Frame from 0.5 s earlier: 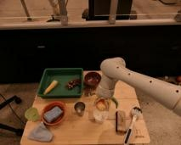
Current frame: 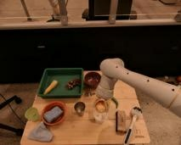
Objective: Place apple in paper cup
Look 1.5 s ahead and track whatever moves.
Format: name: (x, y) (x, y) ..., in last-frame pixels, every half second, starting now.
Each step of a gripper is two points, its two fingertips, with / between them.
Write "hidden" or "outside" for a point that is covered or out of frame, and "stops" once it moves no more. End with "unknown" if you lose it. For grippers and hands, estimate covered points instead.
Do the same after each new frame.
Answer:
robot's right gripper: (100, 110)/(98, 109) (100, 112)/(98, 111) (105, 115)/(94, 111) (110, 117)/(90, 108)

